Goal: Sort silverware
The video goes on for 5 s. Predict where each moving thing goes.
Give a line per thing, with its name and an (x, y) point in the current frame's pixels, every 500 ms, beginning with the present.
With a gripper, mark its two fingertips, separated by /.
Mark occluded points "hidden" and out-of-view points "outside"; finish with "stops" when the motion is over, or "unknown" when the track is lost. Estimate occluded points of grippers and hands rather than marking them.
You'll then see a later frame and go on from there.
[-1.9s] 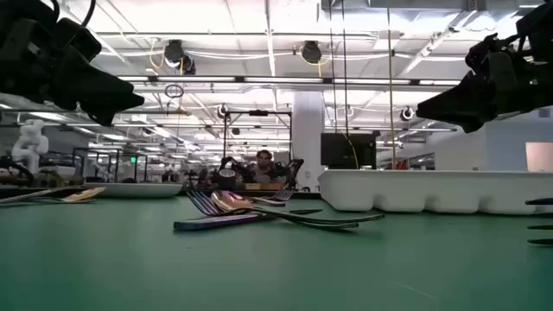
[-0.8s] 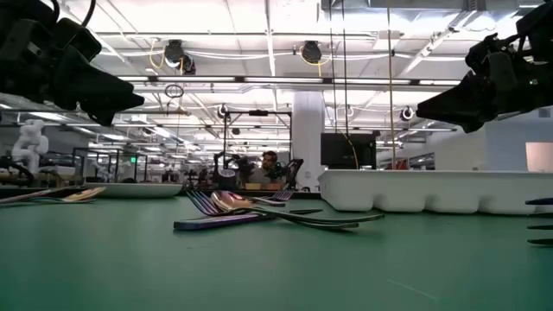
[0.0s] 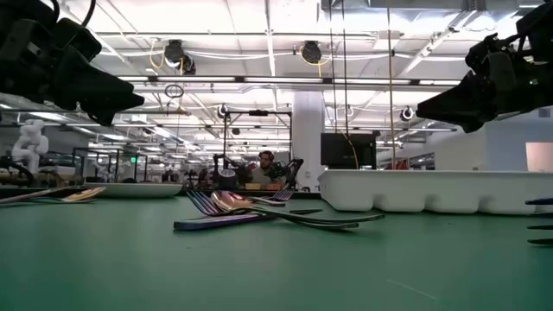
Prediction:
robot's left gripper: (142, 103)/(131, 93) (142, 103)/(131, 93) (142, 103)/(131, 93) (142, 103)/(131, 92) (142, 103)/(131, 93) (142, 103)/(131, 92) (144, 95)/(132, 88) (147, 61)/(137, 46) (150, 50)/(142, 33) (162, 56)/(161, 46) (163, 65)/(161, 54)
robot's right gripper: (417, 108)/(416, 114) (417, 109)/(416, 114) (417, 109)/(416, 114) (417, 109)/(416, 114) (417, 109)/(416, 114) (417, 109)/(416, 113) (416, 107)/(415, 112) (416, 55)/(412, 63) (396, 23)/(389, 32) (309, 64)/(314, 70) (262, 140)/(272, 143)

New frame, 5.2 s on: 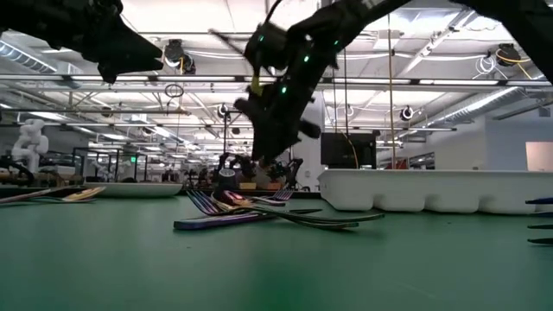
iridescent table knife: (262, 201) (262, 201) (261, 202) (259, 190) (256, 159) (334, 96) (414, 129) (457, 161) (461, 168) hidden hidden
robot's left gripper: (163, 65)/(161, 54) (163, 71)/(162, 61) (162, 72)/(161, 62) (162, 72)/(161, 62) (162, 72)/(161, 62) (162, 72)/(161, 63) (163, 75)/(162, 65) (169, 63)/(167, 55) (172, 51)/(170, 43) (177, 53)/(176, 47) (181, 57)/(179, 51)
robot's right gripper: (254, 163)/(264, 164) (255, 195)/(268, 193) (253, 199)/(265, 198) (260, 202)/(261, 202) (251, 155)/(252, 155) (341, 95)/(341, 95) (422, 128)/(423, 128) (453, 170)/(454, 170) (455, 172)/(457, 172) (460, 176)/(477, 175) (452, 175)/(470, 174)

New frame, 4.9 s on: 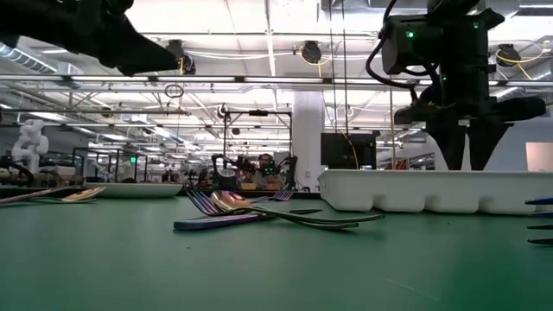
iridescent fork: (541, 222) (541, 222) (541, 222) (541, 222) (541, 222) (541, 223) (536, 221) (529, 218) stops
robot's left gripper: (178, 64)/(175, 58) (186, 72)/(185, 64) (205, 77)/(204, 67) (206, 75)/(204, 64) (204, 82)/(202, 72) (204, 82)/(202, 72) (204, 82)/(202, 72) (204, 82)/(202, 72) (204, 82)/(202, 72) (204, 82)/(202, 72) (205, 79)/(204, 68)
robot's right gripper: (457, 175)/(476, 174) (435, 165)/(445, 169) (530, 115)/(516, 133) outside outside outside outside outside (549, 135)/(548, 136) (424, 129)/(424, 129) (426, 147)/(428, 148)

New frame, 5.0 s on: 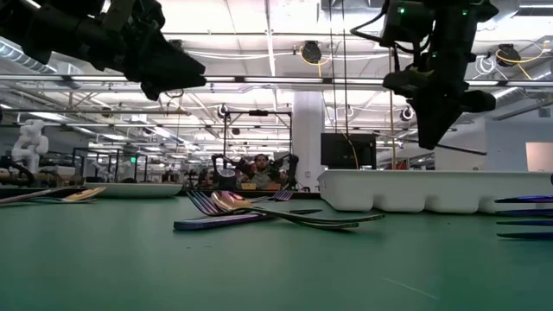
robot's left gripper: (205, 79)/(204, 68) (205, 79)/(203, 68) (205, 78)/(203, 68) (205, 78)/(204, 67) (205, 78)/(204, 67) (205, 78)/(203, 68) (197, 101)/(195, 92) (188, 86)/(185, 76) (181, 92)/(177, 80) (159, 112)/(158, 99) (165, 88)/(162, 75)
robot's right gripper: (426, 147)/(428, 148) (447, 150)/(449, 151) (455, 174)/(457, 174) (465, 182)/(467, 182) (459, 181)/(471, 182) (426, 158)/(440, 161) (321, 80)/(326, 91) (295, 77)/(295, 88) (231, 55)/(229, 63) (175, 75)/(176, 81) (290, 165)/(279, 165)

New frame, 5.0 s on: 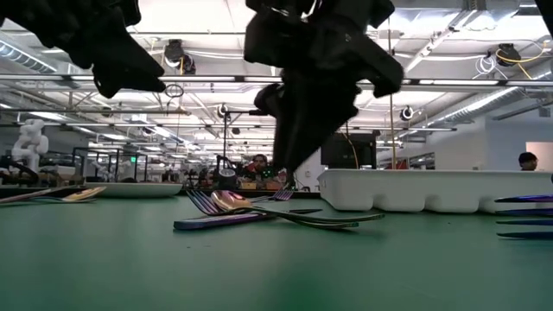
iridescent fork: (278, 213) (278, 213) (278, 213) (279, 213) (274, 213) (262, 213) stops
iridescent spoon: (276, 213) (276, 213) (276, 213) (275, 212) (271, 212) (263, 213) (257, 213) stops
robot's right gripper: (290, 165)/(279, 165) (285, 169)/(272, 167) (281, 187)/(266, 184) (278, 204)/(262, 200) (282, 213)/(266, 209) (266, 208)/(248, 203) (277, 210)/(261, 207) (264, 202)/(248, 199) (268, 222)/(250, 220) (270, 233)/(268, 233) (263, 215)/(263, 215)

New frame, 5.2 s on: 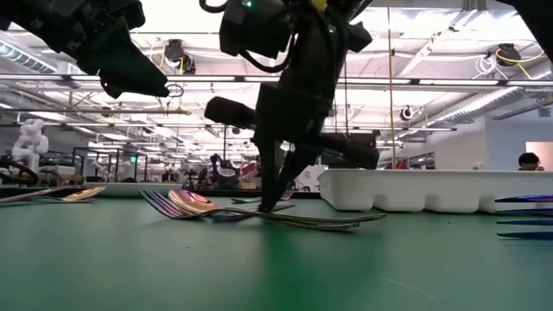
iridescent table knife: (251, 213) (269, 210) (280, 209) (280, 209) (280, 209) (280, 209) (283, 209) (278, 209) (280, 210) (288, 211) (289, 209)
robot's left gripper: (168, 93)/(166, 82) (168, 93)/(166, 82) (168, 92)/(166, 82) (167, 88)/(163, 74) (164, 88)/(158, 74) stops
robot's right gripper: (276, 214)/(276, 214) (288, 209)/(288, 209) (266, 139)/(266, 139) (269, 145)/(270, 145) (273, 171)/(286, 173) (277, 198)/(294, 200) (283, 203)/(301, 204) (268, 190)/(285, 192) (278, 196)/(295, 197) (281, 208)/(295, 208) (276, 206)/(277, 206)

